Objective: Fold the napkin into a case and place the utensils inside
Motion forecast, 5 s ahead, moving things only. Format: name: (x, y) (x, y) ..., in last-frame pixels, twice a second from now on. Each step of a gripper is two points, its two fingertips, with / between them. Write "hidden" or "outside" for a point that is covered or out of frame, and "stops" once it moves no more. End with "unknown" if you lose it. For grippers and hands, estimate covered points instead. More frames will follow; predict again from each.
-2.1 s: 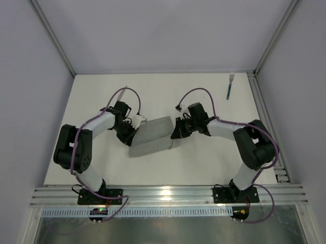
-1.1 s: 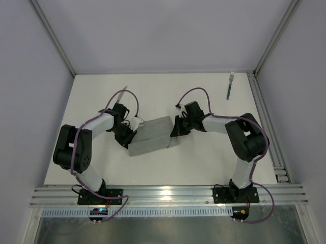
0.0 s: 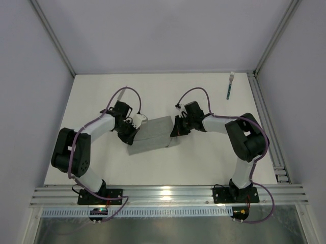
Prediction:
robot's left gripper: (132, 144)/(132, 144) (132, 144)/(132, 144) (132, 144)/(132, 144) (133, 143)/(133, 143) (133, 142)/(133, 142) (133, 141)/(133, 141) (133, 141)/(133, 141) (132, 140)/(133, 140) (126, 135)/(129, 138) (140, 135)/(141, 136) (138, 145)/(138, 146)
robot's right gripper: (172, 136)/(172, 136) (170, 134)/(176, 133) (174, 136)/(179, 134) (175, 135)/(175, 135) (172, 133)/(172, 133) (173, 133)/(174, 133) (173, 125)/(177, 124) (167, 133)/(167, 133) stops

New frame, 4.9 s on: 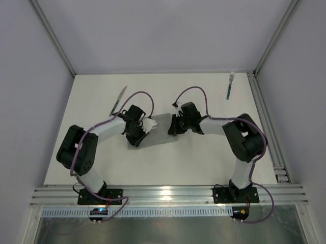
robot's left gripper: (138, 145)/(138, 146) (137, 145)/(138, 146) (133, 143)/(135, 145) (128, 145)/(130, 148) (129, 138)/(132, 141) (127, 119)/(133, 123) (130, 124)/(133, 125) (131, 129)/(131, 129) (138, 141)/(138, 141) (144, 153)/(144, 153) (144, 150)/(144, 150)
robot's right gripper: (169, 133)/(169, 133) (155, 140)/(155, 140) (159, 142)/(159, 142) (160, 142)/(160, 142) (156, 137)/(156, 137) (158, 137)/(158, 137) (158, 137)/(158, 137) (158, 137)/(158, 137) (158, 136)/(158, 136) (158, 135)/(158, 135) (163, 125)/(168, 126)

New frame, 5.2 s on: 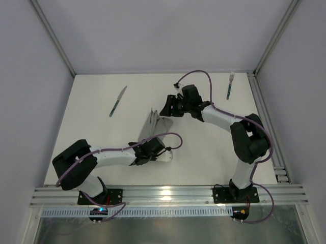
grey cloth napkin: (154, 134) (154, 134) (154, 134) (154, 135) (155, 137) (155, 139) (155, 139) (155, 139) (155, 142) (154, 145) (154, 147)
robot's left gripper: (144, 149)/(144, 149) (144, 149)/(144, 149) (144, 149)/(144, 149) (144, 149)/(144, 150) (142, 153)/(142, 154) (140, 152)/(140, 152) (140, 152)/(140, 152) (140, 152)/(140, 152) (138, 148)/(140, 156) (143, 136)/(147, 148) (150, 143)/(152, 147)
robot's right gripper: (160, 115)/(167, 115) (148, 115)/(158, 115) (151, 118)/(159, 118) (159, 122)/(159, 122) (161, 126)/(161, 126) (156, 119)/(163, 121) (154, 122)/(161, 123) (157, 123)/(159, 123) (161, 128)/(161, 128) (163, 130)/(163, 130) (163, 131)/(163, 131)

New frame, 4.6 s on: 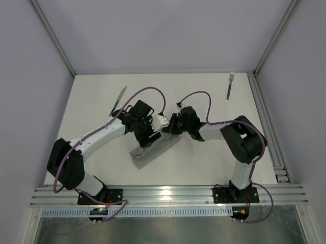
grey cloth napkin: (154, 145) (154, 148) (154, 149) (155, 151) (154, 153) (152, 155) (151, 157) stops
robot's left gripper: (146, 135)/(150, 146) (149, 147)/(149, 149) (148, 150)/(148, 150) (149, 152)/(149, 152) (149, 153)/(149, 153) (148, 160)/(148, 160) (143, 162)/(143, 163) stops
robot's right gripper: (163, 130)/(163, 130) (162, 130)/(164, 130) (169, 123)/(175, 124) (173, 136)/(179, 136) (170, 139)/(175, 139) (173, 140)/(173, 140) (172, 141)/(173, 141) (173, 134)/(180, 134) (167, 139)/(174, 138) (164, 142)/(169, 141) (163, 144)/(164, 144)

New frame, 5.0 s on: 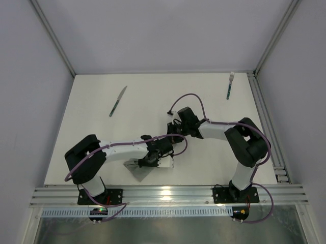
grey cloth napkin: (150, 157) (151, 156) (151, 155) (149, 153) (143, 148) (144, 150) (144, 150) (144, 150) (144, 150) (144, 150) (141, 152)
robot's left gripper: (141, 161)/(141, 163) (149, 150)/(148, 162) (145, 168)/(142, 180) (139, 168)/(138, 174) (125, 156)/(123, 165) (152, 142)/(150, 154) (151, 146)/(149, 155) (155, 144)/(154, 151) (151, 146)/(150, 151) (151, 148)/(151, 148) (147, 149)/(147, 149)
robot's right gripper: (164, 144)/(164, 144) (165, 141)/(165, 141) (165, 141)/(165, 141) (165, 140)/(165, 140) (160, 140)/(160, 140) (158, 140)/(158, 140) (159, 141)/(159, 141) (159, 142)/(159, 142) (159, 142)/(159, 142) (158, 142)/(159, 142) (159, 140)/(163, 140)

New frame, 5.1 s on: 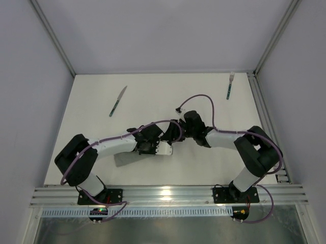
grey cloth napkin: (140, 152) (138, 152) (138, 153) (138, 154) (137, 154) (137, 154) (137, 154) (137, 154) (137, 154) (138, 150) (143, 142)
robot's left gripper: (146, 148)/(146, 148) (144, 146)/(144, 146) (142, 148)/(142, 148) (143, 151)/(143, 151) (142, 151)/(142, 151) (142, 151)/(142, 151) (141, 151)/(141, 151) (143, 146)/(142, 152) (117, 162)/(117, 171) (113, 160)/(114, 167) (115, 127)/(118, 133)
robot's right gripper: (162, 139)/(166, 139) (164, 144)/(168, 144) (162, 145)/(162, 145) (162, 145)/(162, 145) (162, 146)/(162, 146) (160, 133)/(164, 132) (146, 144)/(146, 144) (150, 148)/(150, 148) stops

